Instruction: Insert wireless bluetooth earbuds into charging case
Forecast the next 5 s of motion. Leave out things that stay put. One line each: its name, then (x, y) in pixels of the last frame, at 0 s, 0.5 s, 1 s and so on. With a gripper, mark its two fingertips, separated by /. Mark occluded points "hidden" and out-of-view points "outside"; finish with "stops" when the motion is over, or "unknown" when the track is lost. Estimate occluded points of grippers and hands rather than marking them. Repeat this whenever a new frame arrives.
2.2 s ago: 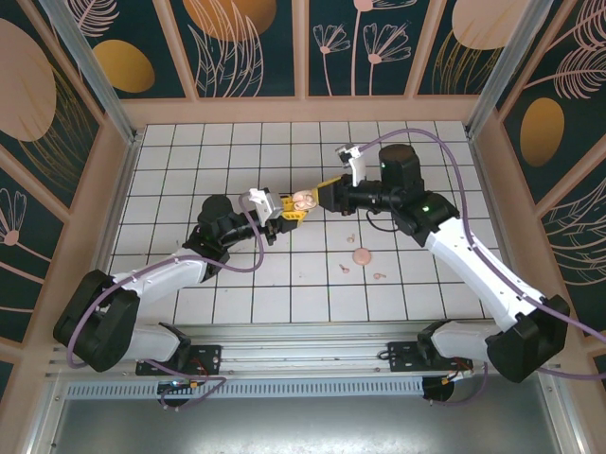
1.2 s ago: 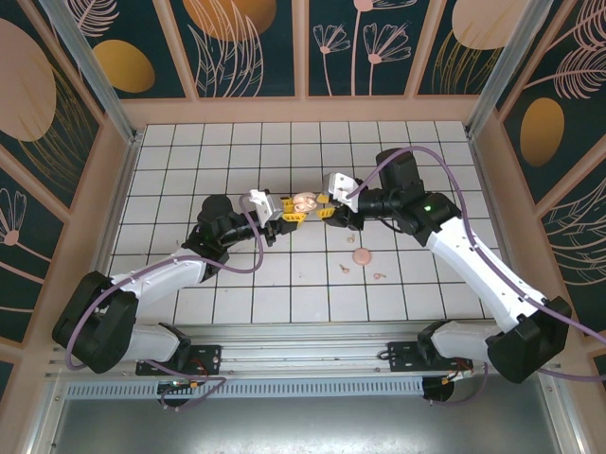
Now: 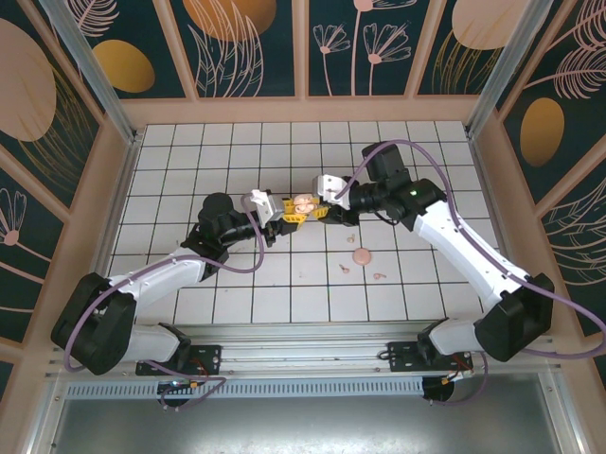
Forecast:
pale pink square charging case: (304, 204) (302, 205) (299, 208) (296, 212) stops
pale pink earbud: (300, 208) (298, 209) (295, 213) (292, 216) stops
robot's left gripper: (303, 208)/(306, 214) (301, 207)/(303, 213) (297, 214)/(299, 220) (294, 214)/(297, 220) stops
robot's right gripper: (313, 213)/(313, 202) (334, 215)/(337, 203) (343, 207)/(350, 202) (349, 199)/(359, 200) (355, 211)/(368, 211) (357, 215)/(372, 216) (355, 217)/(370, 218) (347, 229)/(359, 230) (345, 238)/(356, 239) (348, 240)/(354, 241) (345, 240)/(351, 241)

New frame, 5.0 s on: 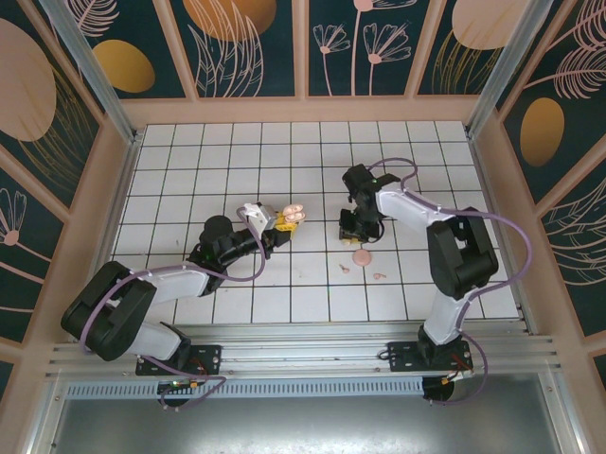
pale pink earbud: (352, 241) (337, 265) (322, 287) (320, 290) (319, 291) (319, 291) (319, 291) (320, 292) stops
robot's right gripper: (345, 240)/(351, 241) (329, 266)/(335, 268) (320, 283)/(326, 285) (318, 287)/(324, 289) (314, 282)/(324, 285) (308, 274)/(316, 276) (306, 281)/(315, 282) (311, 285)/(319, 286) (315, 296)/(323, 297) (313, 286)/(323, 287) (316, 290)/(325, 290)

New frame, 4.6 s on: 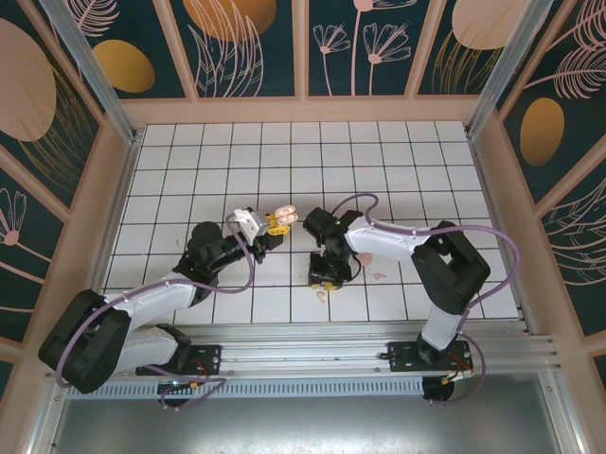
pale pink square charging case: (286, 215) (286, 216) (286, 216) (285, 215) (288, 213) (290, 211) (292, 208) (290, 206) stops
robot's left gripper: (285, 221)/(288, 225) (285, 221)/(288, 226) (285, 221)/(288, 226) (284, 220)/(287, 225) (285, 221)/(288, 225) (290, 217)/(293, 221) (292, 214)/(295, 219) (293, 211)/(296, 216) stops
robot's right gripper: (315, 287)/(325, 288) (316, 290)/(325, 291) (315, 294)/(324, 295) (316, 296)/(323, 296) (315, 269)/(322, 270) (320, 204)/(325, 205) (301, 191)/(306, 191) (289, 195)/(294, 195) (288, 198)/(293, 197) (288, 203)/(293, 202) (286, 205)/(294, 204)

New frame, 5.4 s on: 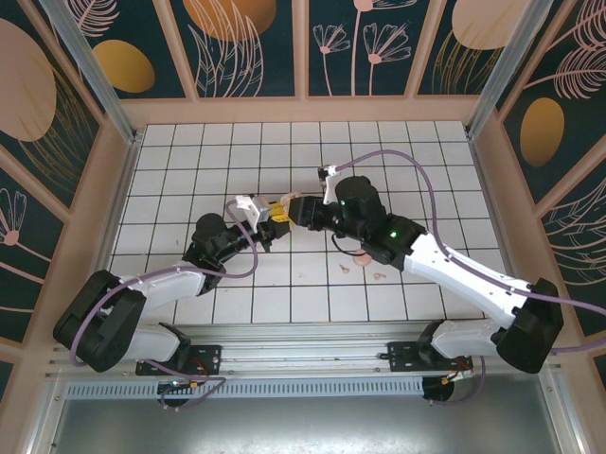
pale pink square charging case: (292, 202) (296, 210) (298, 214) (299, 217) (300, 216) (300, 210) (299, 206) (282, 221) (273, 232) (270, 235) (268, 234)
pale pink earbud: (287, 208) (293, 215) (294, 219) (294, 220) hidden hidden hidden hidden hidden hidden hidden
robot's left gripper: (292, 208)/(295, 213) (296, 215)/(299, 220) (297, 219)/(299, 225) (297, 220)/(299, 226) (296, 219)/(299, 225) (296, 212)/(298, 216) (295, 208)/(298, 208) (281, 225)/(284, 224) (272, 236)/(276, 234) (269, 238)/(276, 236) (262, 236)/(273, 233)
robot's right gripper: (289, 205)/(300, 203) (306, 202)/(319, 190) (306, 225)/(311, 193) (303, 236)/(302, 206) (306, 240)/(304, 216) (328, 207)/(341, 191) (339, 192)/(356, 188) (337, 197)/(352, 196) (332, 197)/(347, 196) (328, 198)/(343, 197) (329, 201)/(344, 200)

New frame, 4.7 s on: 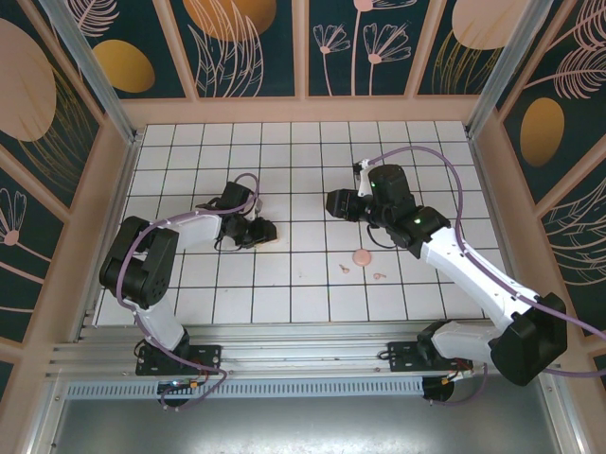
round pink charging case: (362, 256) (362, 256) (362, 256) (362, 256) (362, 256) (361, 256) (362, 256) (363, 254) (348, 240) (325, 220) (309, 211)
robot's left gripper: (265, 240)/(275, 237) (257, 234)/(271, 230) (249, 216)/(264, 213) (247, 224)/(261, 221) (247, 223)/(262, 220) (248, 224)/(262, 222) (249, 225)/(263, 223) (250, 225)/(263, 223) (265, 204)/(276, 202) (281, 184)/(288, 186) (298, 196)/(304, 202)
robot's right gripper: (328, 199)/(343, 198) (329, 200)/(344, 199) (339, 217)/(356, 218) (347, 252)/(368, 254) (352, 257)/(373, 257) (351, 258)/(370, 258) (353, 257)/(373, 257) (353, 259)/(371, 259) (345, 214)/(361, 214) (317, 216)/(328, 203) (303, 218)/(311, 202)

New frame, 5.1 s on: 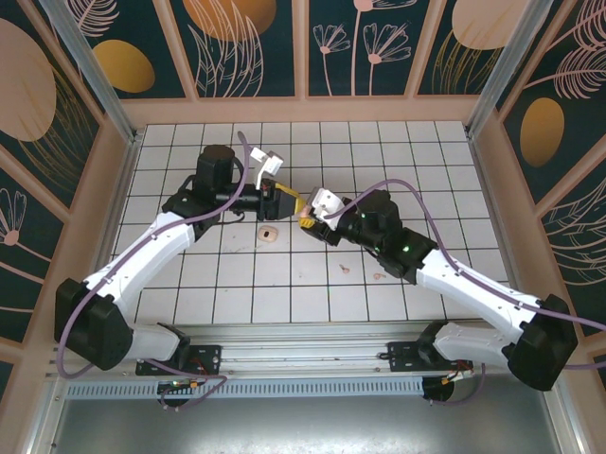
robot's left gripper: (300, 198)/(305, 203) (303, 204)/(308, 208) (304, 204)/(307, 206) (306, 218)/(307, 222) (304, 224)/(303, 229) (303, 222)/(303, 228) stops
robot's right gripper: (301, 217)/(309, 200) (297, 213)/(305, 197) (298, 217)/(311, 193) (326, 224)/(336, 198) (314, 230)/(317, 208) (310, 232)/(309, 217) (309, 226)/(308, 220) (310, 219)/(310, 213) stops

